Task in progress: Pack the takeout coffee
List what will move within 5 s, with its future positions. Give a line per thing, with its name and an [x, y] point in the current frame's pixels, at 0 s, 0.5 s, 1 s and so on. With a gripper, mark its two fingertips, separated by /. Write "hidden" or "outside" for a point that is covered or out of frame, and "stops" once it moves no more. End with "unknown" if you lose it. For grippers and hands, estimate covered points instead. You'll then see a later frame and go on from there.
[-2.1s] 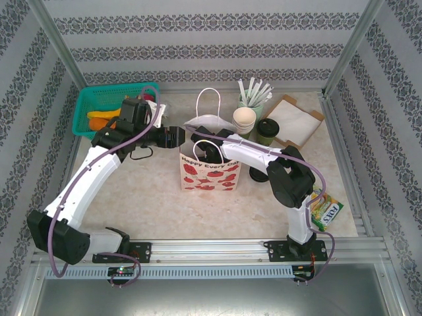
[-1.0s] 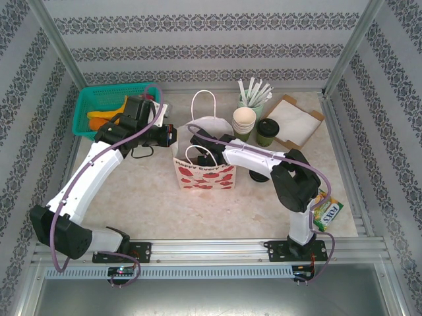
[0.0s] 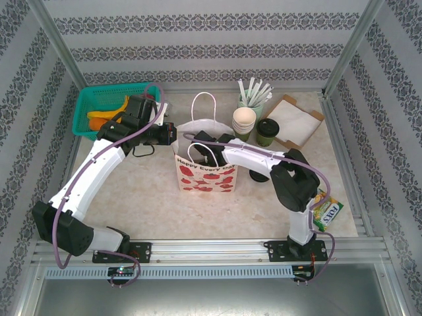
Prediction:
red and white paper bag: [206, 157] [205, 156] [205, 155] [204, 153] [206, 157] [208, 157] [210, 157] [211, 157] [214, 156] [209, 151] [205, 146]
brown cardboard cup carrier: [206, 171] hidden hidden hidden hidden hidden hidden hidden hidden hidden [206, 156]
robot's left gripper: [176, 135]/[176, 135] [176, 135]/[176, 135] [176, 135]/[177, 135] [176, 135]/[176, 135] [176, 135]/[176, 135] [177, 135]/[177, 135] [179, 135]/[179, 135] [181, 134]/[181, 134] [185, 130]/[185, 130] [182, 124]/[184, 124] [146, 114]/[171, 114]
robot's right gripper: [212, 177]/[212, 177] [212, 180]/[213, 180] [213, 170]/[214, 170] [211, 173]/[216, 171] [204, 159]/[215, 155] [206, 137]/[231, 132] [224, 129]/[244, 118] [219, 132]/[232, 118] [218, 132]/[225, 121] [222, 124]/[222, 123] [222, 128]/[223, 128]

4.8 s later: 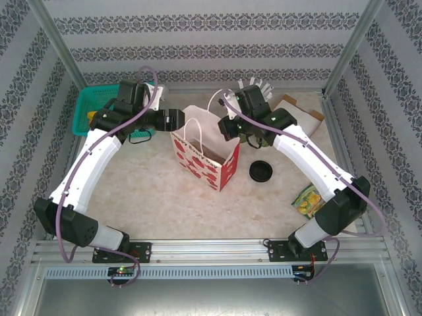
red and white paper bag: [206, 147] [204, 145] [204, 145] [198, 144] stops
brown cardboard cup carrier: [206, 158] [204, 154] [202, 153] [197, 153] stops
robot's left gripper: [166, 118]/[183, 119] [120, 115]/[148, 110] [123, 127]/[149, 120] [130, 130]/[155, 123] [131, 131]/[156, 124] stops
robot's right gripper: [222, 126]/[222, 126] [221, 131]/[221, 131] [219, 134]/[220, 134] [210, 132]/[211, 132] [208, 130]/[211, 131] [209, 131]/[234, 128] [254, 130]/[279, 132] [267, 135]/[289, 140] [260, 128]/[281, 130] [259, 129]/[279, 130] [258, 128]/[278, 129]

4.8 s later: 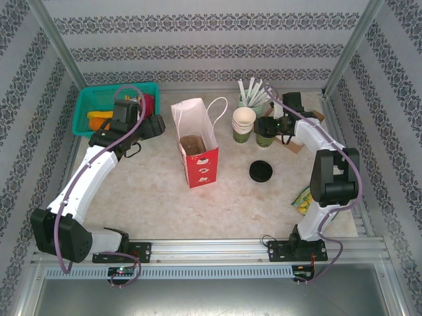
green coffee cup with black lid: [266, 132] [260, 138] [254, 143] [248, 151] [245, 166] [246, 172] stops
robot's right gripper: [258, 128]/[278, 129] [259, 128]/[276, 128] [259, 136]/[275, 138] [240, 146]/[256, 146] [237, 163]/[253, 162] [238, 168]/[256, 168] [240, 167]/[262, 170] [237, 164]/[260, 168] [237, 169]/[261, 170] [235, 170]/[259, 171] [236, 174]/[260, 174]

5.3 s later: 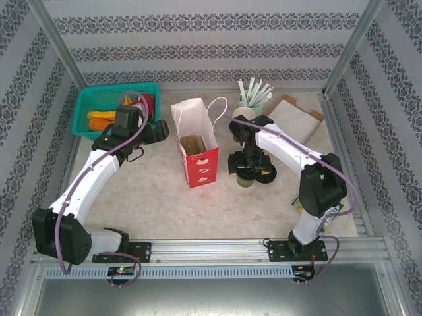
red and white paper bag: [196, 143] [196, 143] [196, 143] [196, 143] [196, 143] [196, 143] [197, 142] [198, 141] [200, 142] [202, 145] [205, 148]
green coffee cup with black lid: [247, 173] [247, 173] [248, 172] [251, 171] [251, 173] [251, 173] [252, 175] [254, 176] [252, 170] [244, 153] [235, 140]
robot's left gripper: [141, 134]/[164, 128] [141, 134]/[164, 128] [141, 134]/[163, 128] [142, 111]/[163, 105] [158, 89]/[175, 94] [171, 90]/[181, 96] [177, 94]/[184, 100] [183, 100]/[185, 102] [186, 104]/[186, 104] [192, 108]/[192, 108] [196, 109]/[196, 110]
robot's right gripper: [237, 174]/[261, 174] [237, 173]/[261, 173] [239, 172]/[260, 172] [243, 171]/[264, 171] [242, 174]/[263, 172] [241, 175]/[262, 173] [241, 176]/[261, 174] [242, 176]/[263, 174] [249, 177]/[271, 175] [239, 155]/[262, 152] [230, 141]/[253, 139]

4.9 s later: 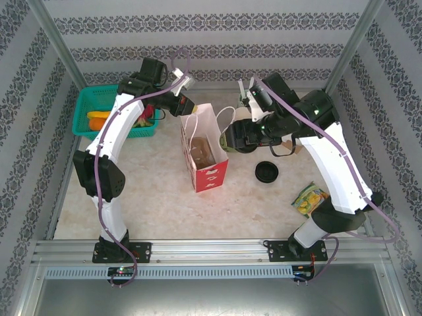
red and white paper bag: [204, 147] [209, 149] [208, 151] [205, 152] [204, 153] [202, 154] [203, 154] [204, 155] [205, 155] [207, 155] [207, 159]
green coffee cup with black lid: [237, 140] [223, 140] [217, 143] [214, 146] [212, 150] [212, 152] [213, 152] [215, 152] [213, 158] [217, 162] [213, 164]
robot's left gripper: [196, 109]/[196, 109] [198, 110]/[198, 110] [193, 109]/[200, 111] [192, 111]/[199, 114] [186, 112]/[196, 116] [169, 120]/[185, 121] [170, 129]/[185, 129] [178, 134]/[179, 134] [176, 129]/[176, 129] [170, 124]/[171, 124] [175, 129]/[176, 129]
robot's right gripper: [231, 142]/[255, 140] [217, 143]/[241, 141] [206, 144]/[229, 141] [206, 149]/[228, 145] [202, 153]/[224, 147] [202, 154]/[224, 148] [203, 155]/[224, 148] [207, 151]/[228, 144] [204, 161]/[225, 152] [208, 169]/[228, 161] [204, 165]/[225, 157]

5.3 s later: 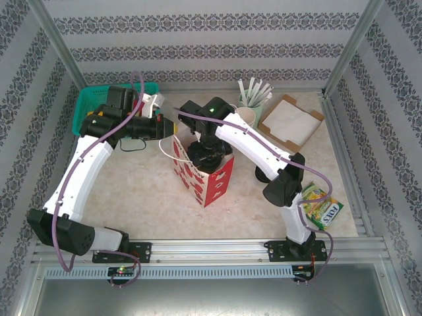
robot's left gripper: [177, 130]/[177, 130] [171, 128]/[175, 128] [156, 119]/[167, 119] [166, 108]/[176, 110] [178, 111]/[186, 118] [185, 117]/[192, 124] [188, 121]/[189, 122] [190, 120]/[190, 120] stops
robot's right gripper: [200, 165]/[220, 157] [202, 169]/[221, 161] [201, 169]/[221, 161] [200, 170]/[220, 162] [200, 170]/[220, 162] [200, 170]/[220, 162] [200, 171]/[220, 163] [198, 170]/[218, 163] [204, 178]/[224, 170] [204, 178]/[224, 170] [204, 181]/[223, 174]

